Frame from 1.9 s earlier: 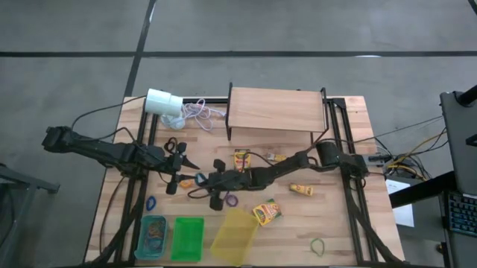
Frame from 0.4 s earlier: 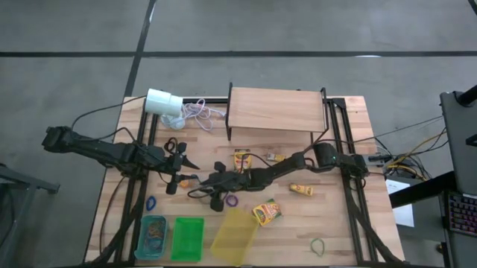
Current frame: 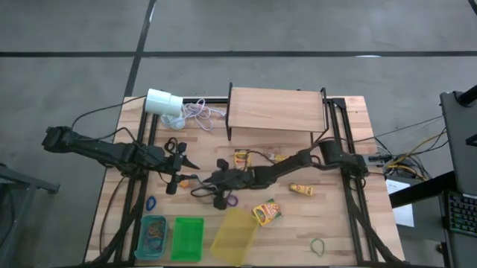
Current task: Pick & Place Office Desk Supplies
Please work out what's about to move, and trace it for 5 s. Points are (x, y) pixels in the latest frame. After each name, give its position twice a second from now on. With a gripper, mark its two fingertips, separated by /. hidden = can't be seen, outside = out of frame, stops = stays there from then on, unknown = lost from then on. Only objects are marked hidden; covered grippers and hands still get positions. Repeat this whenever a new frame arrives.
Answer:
robot's left gripper: (200, 170)/(198, 178) (199, 170)/(198, 178) (199, 171)/(197, 179) (199, 171)/(197, 179) (198, 171)/(197, 179) (195, 170)/(196, 177) (190, 172)/(193, 178) (188, 174)/(192, 180) (190, 176)/(192, 181) (192, 177)/(192, 178) (197, 176)/(197, 176)
robot's right gripper: (202, 186)/(203, 181) (225, 179)/(225, 173) (241, 176)/(242, 171) stops

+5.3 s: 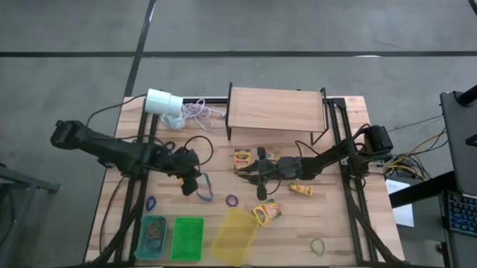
blue rubber band: (203, 187) (187, 188) (180, 199) (175, 217) (163, 224) (151, 232) (151, 234) stops
robot's left gripper: (200, 174)/(201, 175) (189, 178)/(189, 178) (179, 187)/(180, 187) (155, 218)/(155, 218) (139, 229)/(139, 230) (140, 230)/(140, 230) (144, 228)/(145, 228) (148, 232)/(148, 232) (146, 231)/(152, 232) (146, 231)/(153, 233) (154, 220)/(160, 223)

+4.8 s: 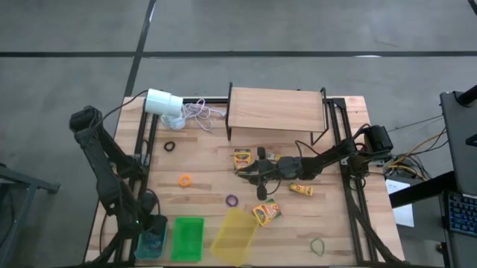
robot's left gripper: (150, 228)/(156, 230) (174, 195)/(178, 200) (201, 184)/(202, 193) (205, 169)/(206, 177) (196, 161)/(196, 170) (189, 159)/(189, 167) stops
robot's right gripper: (238, 174)/(238, 170) (238, 174)/(238, 171) (238, 174)/(238, 170) (238, 174)/(238, 171) (238, 174)/(238, 171) (238, 174)/(238, 170) (238, 174)/(238, 170) (237, 175)/(237, 172) (248, 187)/(248, 183) (263, 196)/(264, 192) (271, 209)/(272, 206)

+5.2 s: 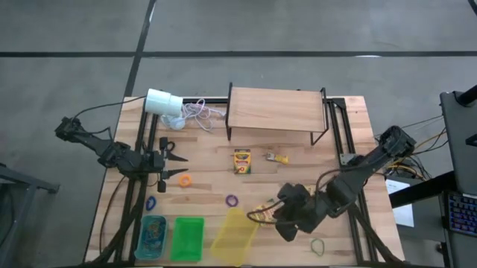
green rubber band: (317, 246) (317, 246) hidden hidden hidden hidden hidden hidden hidden hidden (288, 229)
robot's right gripper: (275, 216)/(276, 213) (285, 242)/(286, 241) (306, 246)/(308, 245) (312, 252)/(315, 251) (313, 250)/(315, 249) (308, 248)/(310, 247) (312, 248)/(314, 247) (311, 251)/(313, 250) (310, 252)/(312, 251) (310, 250)/(310, 250) (284, 235)/(285, 235)

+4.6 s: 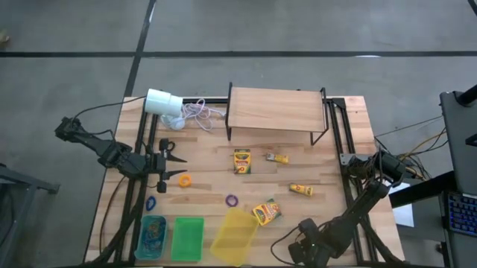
green rubber band: hidden (288, 229) (269, 208) (242, 205) (222, 206) (202, 206) (183, 208) (176, 203) (183, 199) (185, 199) (187, 199)
robot's right gripper: (305, 249)/(305, 248) (281, 231)/(281, 231) (266, 207)/(266, 207) (235, 205)/(235, 205) (214, 194)/(214, 194) (197, 206)/(197, 205) (179, 212)/(179, 212) (171, 210)/(171, 210) (179, 202)/(179, 202) stops

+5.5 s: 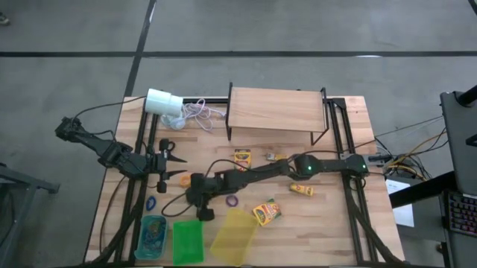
robot's right gripper: (189, 202)/(189, 202) (191, 201)/(191, 200) (191, 205)/(190, 198) (191, 198)/(190, 190) (195, 192)/(193, 183) (214, 191)/(213, 182) (256, 174)/(256, 166) (282, 165)/(282, 160) (286, 165)/(286, 160) (285, 162)/(285, 158) (285, 160)/(285, 156)

